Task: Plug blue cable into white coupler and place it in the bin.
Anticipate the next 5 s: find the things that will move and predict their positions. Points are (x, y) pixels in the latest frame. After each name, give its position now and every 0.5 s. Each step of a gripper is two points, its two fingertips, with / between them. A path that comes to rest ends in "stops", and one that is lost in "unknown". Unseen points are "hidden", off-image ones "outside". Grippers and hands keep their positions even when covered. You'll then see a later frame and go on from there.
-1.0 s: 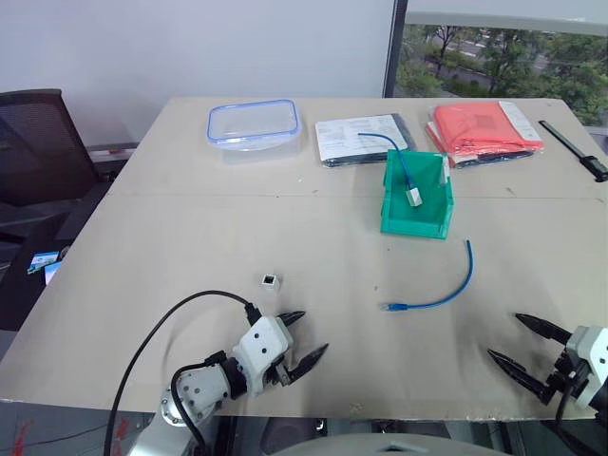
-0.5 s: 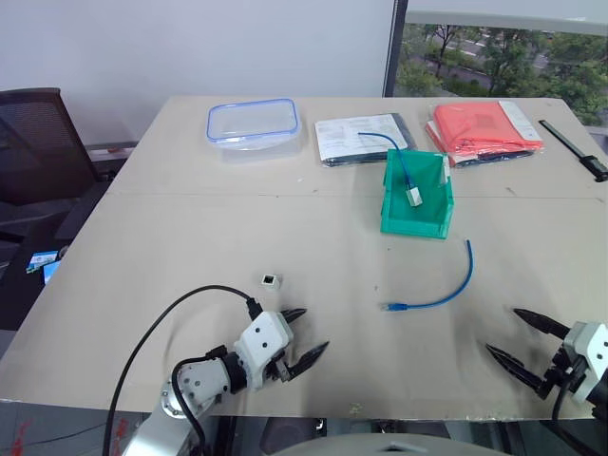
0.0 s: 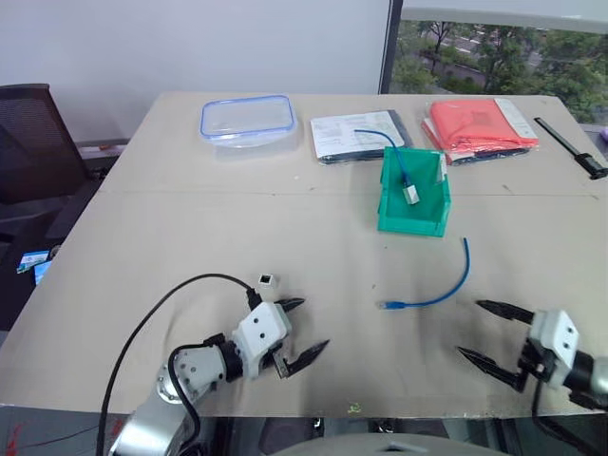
blue cable: (446, 297) (443, 294) (432, 278) (416, 262) (411, 258) (411, 258) (447, 235) (473, 209) (481, 209) (483, 201) (485, 199)
left gripper: (306, 300)/(330, 340) (319, 286)/(330, 337) (321, 255)/(330, 305) (330, 238)/(330, 282) (356, 247)/(352, 285) (358, 252)/(357, 268) (393, 244)/(394, 250) (416, 230)/(416, 235) (421, 230)/(421, 235) (350, 161)/(366, 192) (254, 253)/(289, 272)
right gripper: (475, 302)/(456, 347) (396, 279)/(390, 318) (371, 275)/(372, 283) (375, 234)/(365, 273) (447, 277)/(427, 312) (447, 275)/(425, 310) (437, 279)/(418, 308) (425, 216)/(416, 228) (430, 215)/(427, 219) (442, 205)/(438, 209) (444, 202)/(440, 206)

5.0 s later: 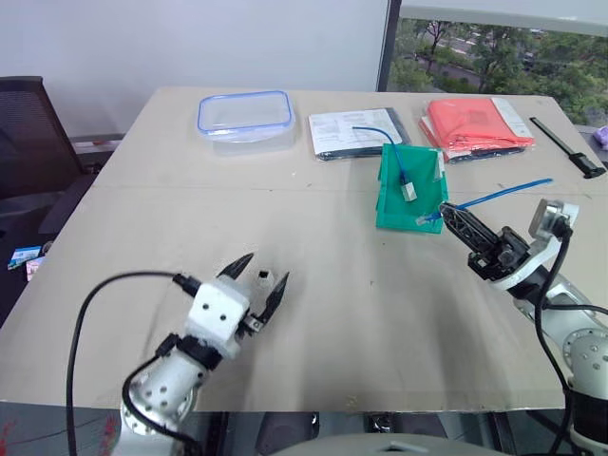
blue cable: (485, 199) (485, 199) (486, 199) (464, 197) (427, 206) (434, 222) (433, 222) (429, 221) (407, 210) (407, 194) (431, 135)
white coupler: (262, 281) (262, 281) (267, 267) (346, 259) (377, 272) (374, 271) (375, 271) (376, 272) (375, 271) (376, 257) (391, 204)
left gripper: (254, 253)/(289, 272) (251, 275)/(284, 282) (261, 260)/(279, 263) (349, 253)/(355, 265) (382, 268)/(385, 283) (379, 267)/(382, 282) (379, 267)/(383, 282) (381, 267)/(384, 283) (379, 267)/(382, 283) (374, 255)/(379, 277) (355, 204)/(375, 238)
right gripper: (444, 202)/(440, 206) (446, 202)/(441, 206) (445, 204)/(440, 209) (412, 220)/(407, 227) (375, 246)/(372, 255) (377, 259)/(376, 267) (379, 261)/(378, 268) (380, 261)/(378, 269) (374, 256)/(372, 263) (375, 238)/(374, 245) (403, 176)/(398, 182)

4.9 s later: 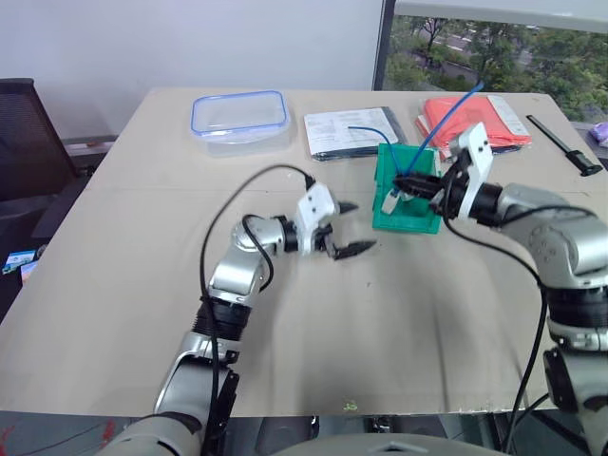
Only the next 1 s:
blue cable: (433, 134) (424, 141) (415, 148)
white coupler: (389, 203) (398, 205) (406, 207)
left gripper: (359, 206)/(377, 241) (340, 194)/(366, 224) (320, 182)/(355, 207)
right gripper: (395, 178)/(393, 182) (434, 168)/(417, 180) (473, 159)/(441, 177)

